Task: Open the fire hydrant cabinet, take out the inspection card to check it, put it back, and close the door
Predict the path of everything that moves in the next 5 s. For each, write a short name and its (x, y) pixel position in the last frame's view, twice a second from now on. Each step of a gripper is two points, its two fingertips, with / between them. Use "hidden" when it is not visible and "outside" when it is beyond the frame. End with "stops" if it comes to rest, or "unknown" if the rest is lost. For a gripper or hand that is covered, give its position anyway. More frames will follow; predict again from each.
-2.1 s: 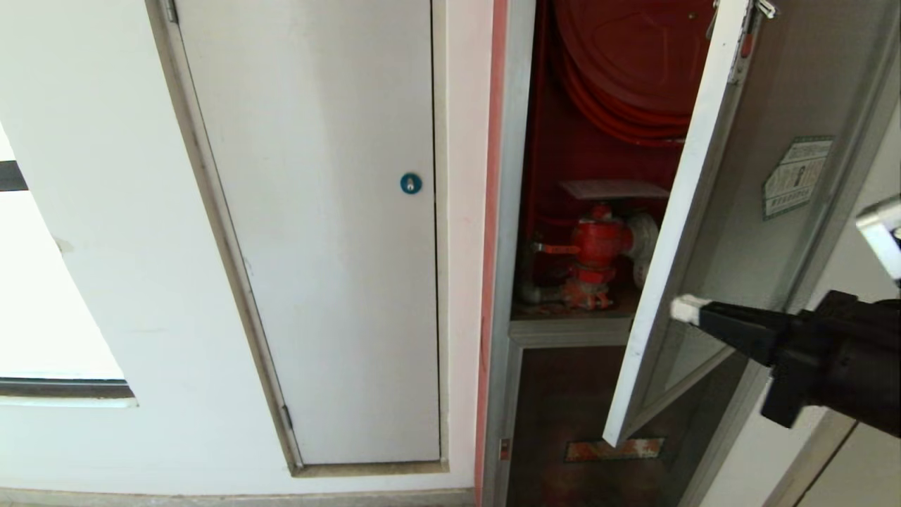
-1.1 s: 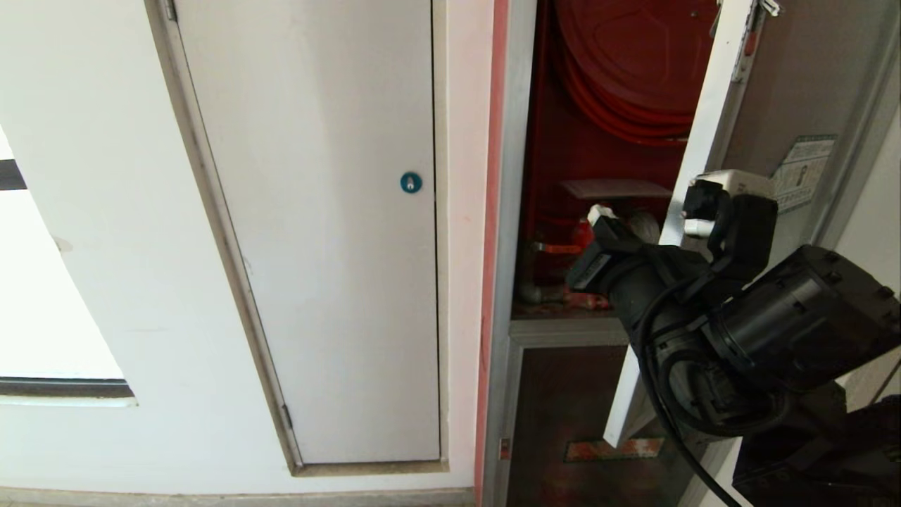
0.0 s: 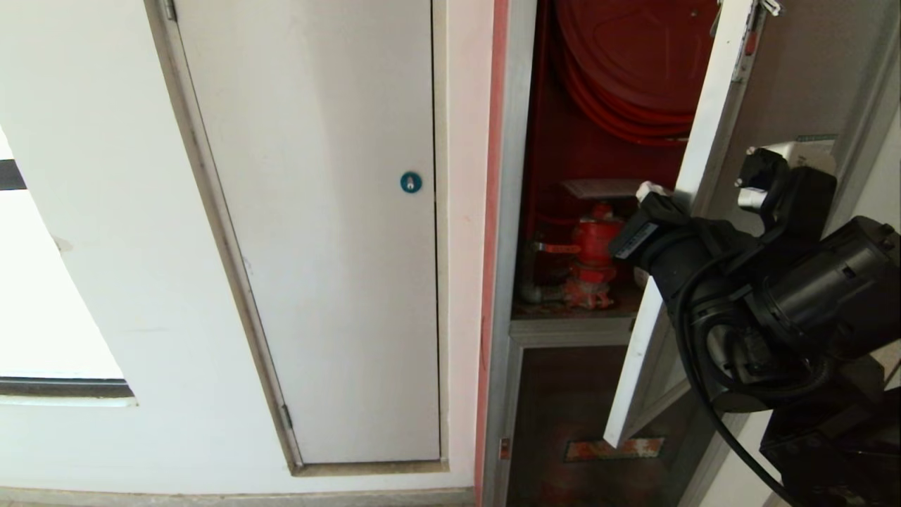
metal-framed glass cabinet door: (755, 169) (776, 175) (818, 194) (863, 222) (884, 239) (877, 245) stops
robot's right gripper: (667, 186)/(669, 187) (694, 193)/(695, 194) (757, 192)/(758, 193) (876, 198)/(878, 199) outside outside stops

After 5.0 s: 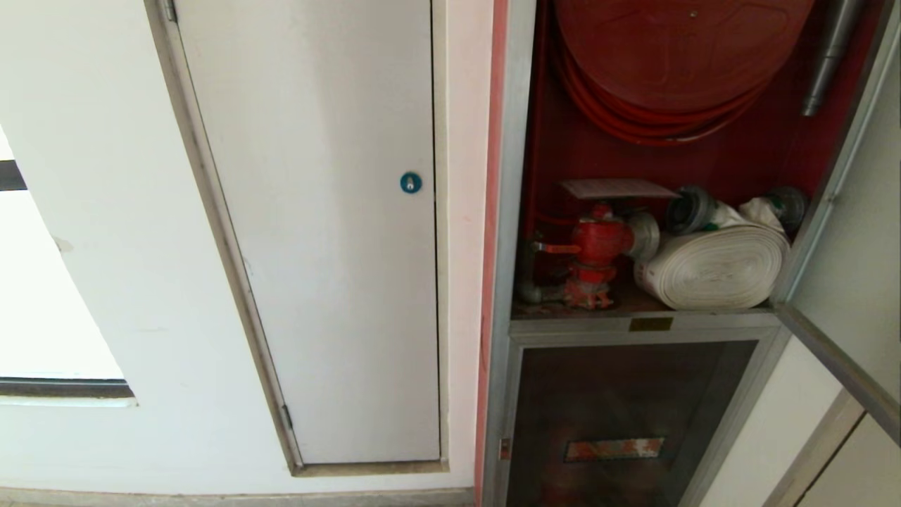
metal-framed glass cabinet door: (873, 251) (873, 251) (873, 251) (873, 251) (873, 251) (873, 251) (873, 251) (873, 251) (875, 260) (882, 300) (891, 349)
inspection card in plastic sleeve: (617, 189) (617, 189) (617, 189) (617, 189) (617, 189) (617, 189) (617, 189) (617, 189) (622, 191) (642, 202) (675, 220)

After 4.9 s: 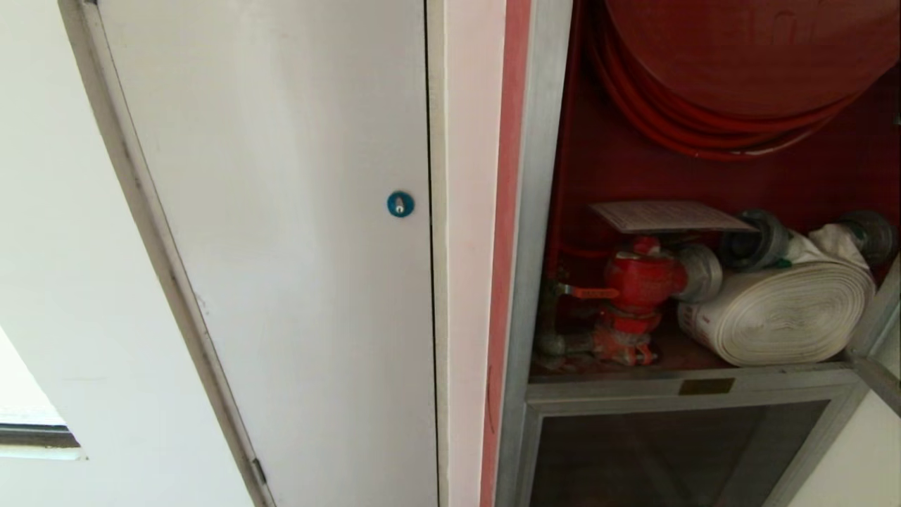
inspection card in plastic sleeve: (669, 217) (716, 241) (758, 264) stops

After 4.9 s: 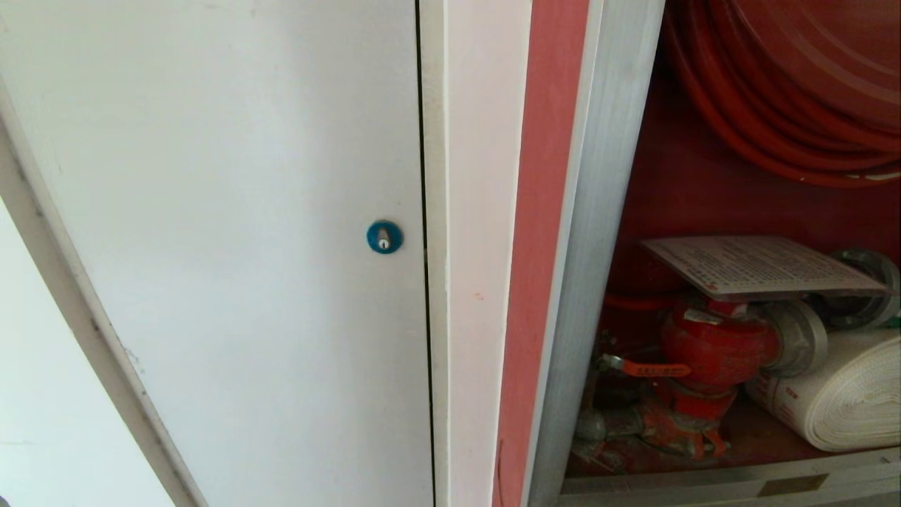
inspection card in plastic sleeve: (760, 265) (760, 265) (760, 265) (760, 265) (760, 265) (760, 265) (760, 265) (761, 252) (776, 258) (812, 294) (847, 307)
robot's right gripper: outside outside outside outside outside (887, 339)/outside (857, 315)/(880, 239) (854, 278)/(855, 276) (874, 281)/(874, 279) outside outside

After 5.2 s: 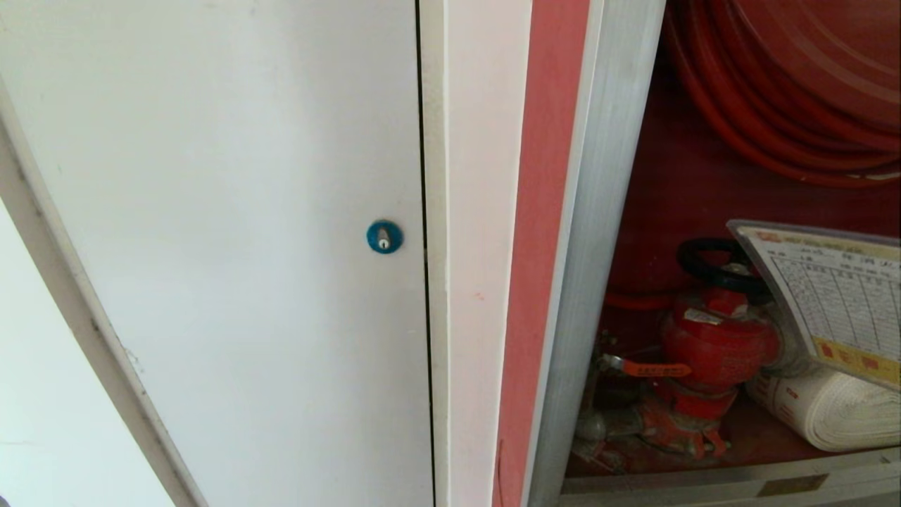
inspection card in plastic sleeve: (862, 307) (830, 276) (771, 260) (709, 257) (630, 310) (567, 367) (543, 421) (569, 442) (599, 460) (633, 459) (646, 424)
robot's right gripper: outside outside (812, 430)/(810, 426) (724, 445)/(721, 441) outside outside outside outside outside outside outside

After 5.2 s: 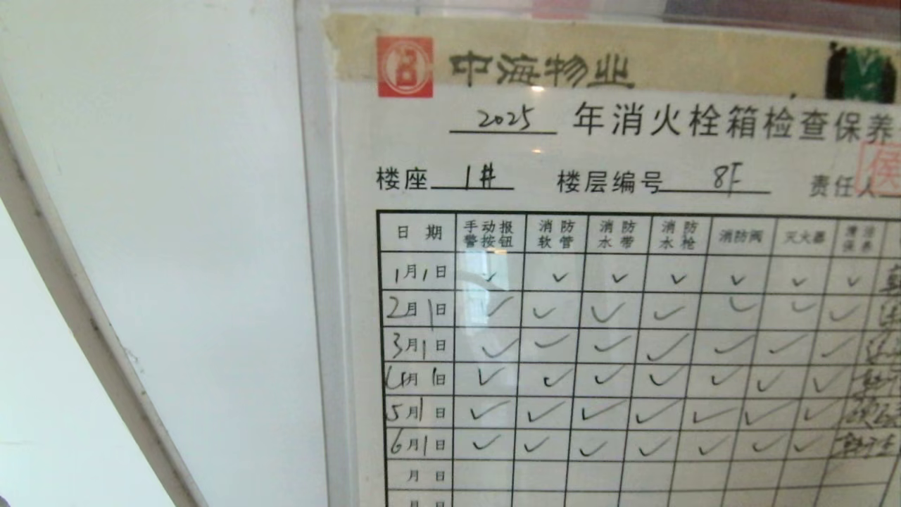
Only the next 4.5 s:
inspection card in plastic sleeve: (650, 408) (649, 322) (760, 254) (831, 242) (888, 231) (848, 224) (789, 220) (794, 240) (787, 239) (771, 245)
robot's right gripper: outside outside (804, 455)/(801, 451) outside outside outside outside outside (892, 246)/(892, 243) (873, 240)/(873, 238)

